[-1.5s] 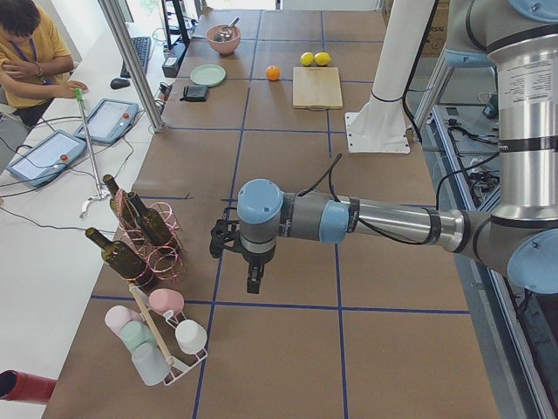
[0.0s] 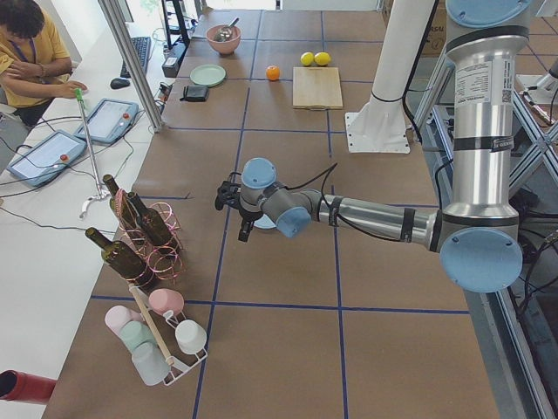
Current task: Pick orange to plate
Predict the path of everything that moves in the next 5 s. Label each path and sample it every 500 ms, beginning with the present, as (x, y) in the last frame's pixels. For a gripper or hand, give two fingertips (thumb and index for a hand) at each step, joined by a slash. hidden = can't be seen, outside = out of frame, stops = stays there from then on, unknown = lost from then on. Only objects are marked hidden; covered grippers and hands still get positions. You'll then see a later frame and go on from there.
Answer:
light blue plate: (265, 210) (265, 210) (265, 204) (266, 194) (266, 184) (266, 168) (267, 150) (268, 132) hidden hidden hidden
left gripper (near arm): (242, 241)/(245, 237) (262, 240)/(264, 235) (269, 233)/(271, 228) (269, 221)/(271, 216) (269, 208)/(270, 204) (269, 189)/(271, 185) (270, 168)/(272, 164) (271, 147)/(273, 144) (253, 157)/(253, 153) (229, 178)/(225, 173) (224, 223)/(219, 218)

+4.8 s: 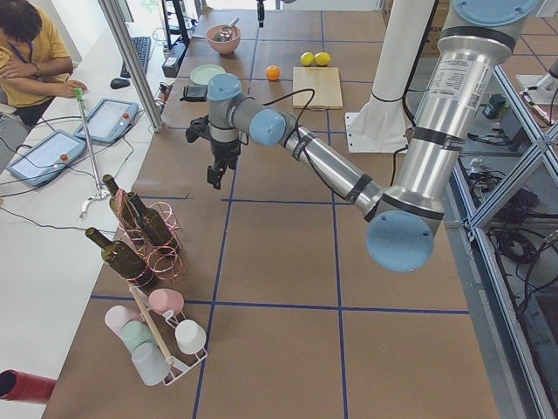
orange fruit: (273, 73) (273, 73) (273, 73) (273, 73) (273, 73) (273, 73) (273, 74) (269, 87) (265, 102) (263, 114) (264, 119)
left gripper (near arm): (216, 189)/(211, 183) (232, 261)/(229, 256) (244, 310)/(243, 305) (247, 312)/(249, 306) stops
right gripper (far arm): (261, 27)/(261, 24) (260, 39)/(260, 35) (261, 52)/(261, 47) (266, 66)/(267, 61) (270, 76)/(271, 70) (271, 77)/(271, 71) (273, 80)/(273, 73) (268, 93)/(269, 86) (262, 109)/(263, 102) (257, 118)/(258, 111) (253, 112)/(254, 106)
human hand (resting on forearm) on the left: (9, 63)/(0, 72) (17, 69)/(9, 77) (21, 73)/(14, 80) (19, 71)/(11, 78) (18, 69)/(9, 75) (17, 68)/(8, 74) (19, 69)/(10, 76) (25, 73)/(17, 79) (31, 78)/(24, 83) (34, 81)/(27, 85) (28, 80)/(21, 85)

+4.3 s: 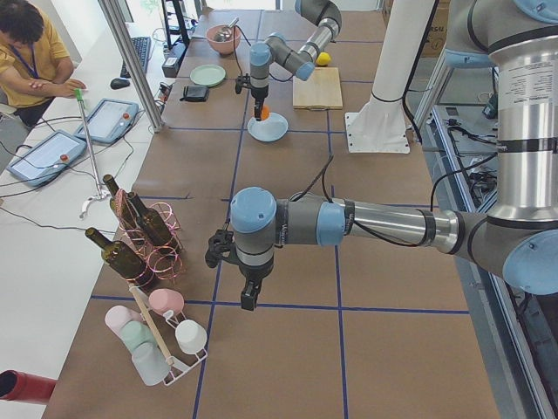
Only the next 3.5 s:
orange fruit: (262, 113) (263, 118) (265, 123) stops
left gripper (near arm): (248, 310)/(250, 305) (247, 310)/(250, 305) (247, 310)/(250, 305) (247, 308)/(249, 303) (247, 304)/(249, 298) (245, 302)/(247, 297) (244, 302)/(246, 297) (242, 300)/(243, 295)
right gripper (far arm): (258, 120)/(260, 113) (254, 114)/(256, 107) (250, 108)/(252, 102) (250, 82)/(250, 77) (254, 34)/(252, 30) outside outside outside
human hand (resting on forearm) on the left: (36, 81)/(29, 86) (30, 80)/(23, 85) (24, 79)/(17, 85) (22, 78)/(15, 84) (25, 77)/(18, 83) (36, 78)/(30, 83) (48, 79)/(44, 84) (51, 79)/(45, 84)

